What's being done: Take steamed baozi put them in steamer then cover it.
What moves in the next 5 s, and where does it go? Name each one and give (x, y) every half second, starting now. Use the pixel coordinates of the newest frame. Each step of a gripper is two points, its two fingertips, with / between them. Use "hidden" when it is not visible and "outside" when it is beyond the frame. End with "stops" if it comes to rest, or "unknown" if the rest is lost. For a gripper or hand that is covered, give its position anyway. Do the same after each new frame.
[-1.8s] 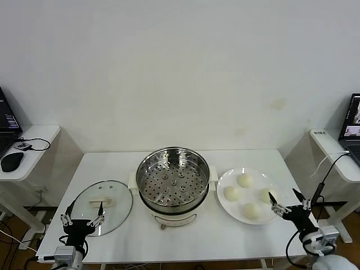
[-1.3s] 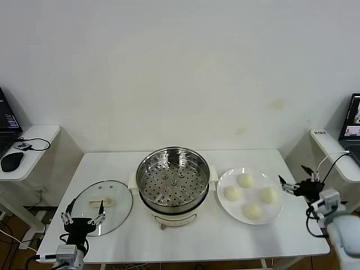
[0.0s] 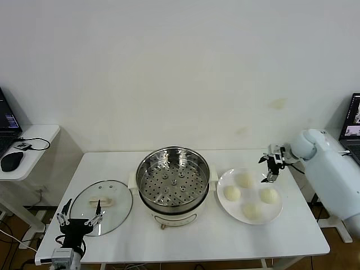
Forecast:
white baozi: (245, 181) (245, 181) (245, 181) (246, 181) (245, 175) (241, 160) (212, 154) (183, 147) (166, 150) (168, 158) (172, 163)
robot's left gripper: (71, 199)/(98, 200) (72, 202)/(100, 203) (73, 205)/(100, 206) (74, 206)/(101, 207) (74, 207)/(101, 207) (70, 210)/(97, 209) (65, 206)/(93, 205) (62, 206)/(91, 205) (62, 209)/(90, 207) (65, 210)/(93, 208) (65, 212)/(93, 210)
robot's right gripper: (257, 166)/(259, 184) (249, 171)/(253, 188) (248, 174)/(252, 191) (246, 174)/(249, 189) (249, 173)/(250, 185) (234, 147)/(236, 160) (197, 128)/(202, 142) (171, 136)/(183, 147) (158, 149)/(173, 156) (163, 158)/(178, 162) (166, 162)/(180, 165)

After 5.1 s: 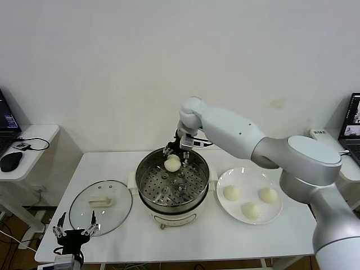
white baozi: (232, 194) (232, 194) (232, 194) (232, 194) (232, 194) (232, 194) (232, 194) (232, 194) (232, 194) (234, 191) (228, 170)
robot's left gripper: (65, 212)/(93, 210) (66, 212)/(94, 211) (69, 211)/(97, 210) (70, 210)/(98, 210) (72, 214)/(99, 214) (73, 217)/(100, 217) (74, 220)/(101, 220) (74, 220)/(100, 220) (75, 220)/(101, 220) (75, 219)/(101, 219) (73, 217)/(99, 217)
robot's right gripper: (166, 163)/(181, 166) (163, 162)/(182, 167) (167, 137)/(183, 152) (216, 142)/(222, 162) (240, 168)/(244, 186) (239, 180)/(241, 198) (235, 182)/(236, 200) (232, 185)/(234, 202) (232, 187)/(233, 203) (235, 186)/(236, 199) (228, 162)/(229, 176)

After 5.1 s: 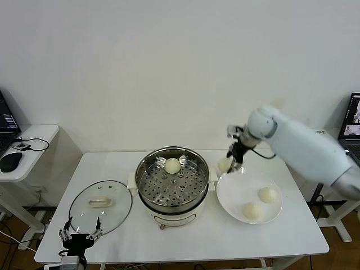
white baozi: (226, 165) (197, 143) (171, 162) (162, 174) (158, 180) (154, 183) stops
robot's left gripper: (72, 216)/(98, 216) (67, 215)/(94, 214) (65, 212)/(93, 211) (65, 211)/(94, 211) (67, 212)/(95, 211) (68, 212)/(95, 211) (71, 213)/(98, 213) (72, 215)/(99, 216) (69, 222)/(96, 222) (70, 224)/(96, 224) (71, 226)/(98, 226)
robot's right gripper: (224, 154)/(225, 169) (192, 139)/(194, 155) (169, 159)/(172, 174) (163, 171)/(166, 185) (157, 175)/(159, 190) (156, 171)/(158, 189) (187, 154)/(193, 174) (237, 163)/(244, 184) (251, 188)/(257, 208) (249, 199)/(255, 218) (251, 203)/(256, 222)

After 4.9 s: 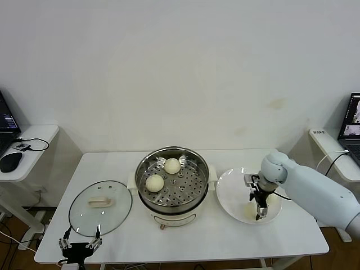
white baozi: (251, 211) (252, 210) (247, 190) (218, 154) (183, 151) (175, 169) (170, 187) (171, 196) stops
robot's left gripper: (71, 225)/(97, 225) (71, 226)/(98, 226) (70, 224)/(97, 224) (66, 221)/(92, 220) (63, 219)/(91, 217) (61, 218)/(89, 215) (63, 217)/(91, 215) (64, 216)/(92, 214) (64, 216)/(92, 214) (68, 215)/(95, 213) (72, 213)/(99, 213)
robot's right gripper: (251, 203)/(256, 222) (251, 206)/(255, 219) (245, 184)/(249, 196) (212, 148)/(217, 161) (175, 149)/(187, 160) (168, 171)/(183, 176) (164, 189)/(180, 191) (164, 197)/(180, 198) (162, 196)/(183, 198) (172, 166)/(194, 175) (227, 148)/(237, 167)

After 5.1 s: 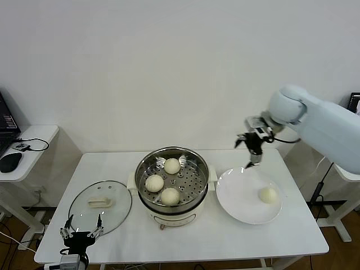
white baozi: (268, 195) (268, 195) (268, 195) (268, 195) (268, 194) (264, 189) (244, 167) (222, 155) (201, 160) (192, 171) (190, 180)
robot's left gripper: (72, 214)/(99, 213) (75, 218)/(102, 218) (74, 221)/(100, 221) (74, 223)/(100, 223) (76, 225)/(101, 224) (76, 223)/(101, 223) (73, 221)/(99, 221) (72, 217)/(98, 217) (73, 214)/(99, 215) stops
robot's right gripper: (238, 150)/(246, 170) (265, 172)/(271, 191) (267, 183)/(271, 201) (266, 187)/(269, 205) (265, 188)/(269, 205) (266, 186)/(268, 200) (248, 164)/(250, 178) (221, 148)/(224, 163) (201, 154)/(204, 168) (188, 167)/(191, 181) (188, 173)/(191, 190)

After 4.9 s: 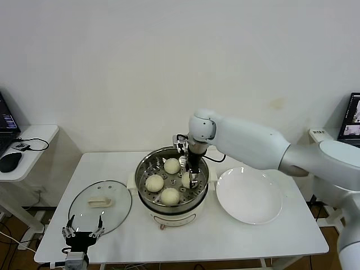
robot's left gripper: (74, 214)/(100, 215) (70, 212)/(97, 211) (73, 203)/(100, 203) (70, 192)/(98, 192) (84, 183)/(106, 191) (102, 195)/(109, 207) (94, 194)/(98, 206) (91, 190)/(95, 204) (91, 187)/(95, 200) (91, 183)/(97, 196) (94, 185)/(98, 193)
robot's right gripper: (188, 174)/(191, 189) (191, 162)/(192, 180) (214, 124)/(208, 144) (256, 111)/(238, 126) (295, 139)/(272, 142) (312, 154)/(288, 153) (319, 161)/(295, 158) (324, 164)/(300, 161) (326, 166)/(302, 162) (326, 168)/(302, 164) (325, 169)/(301, 166)

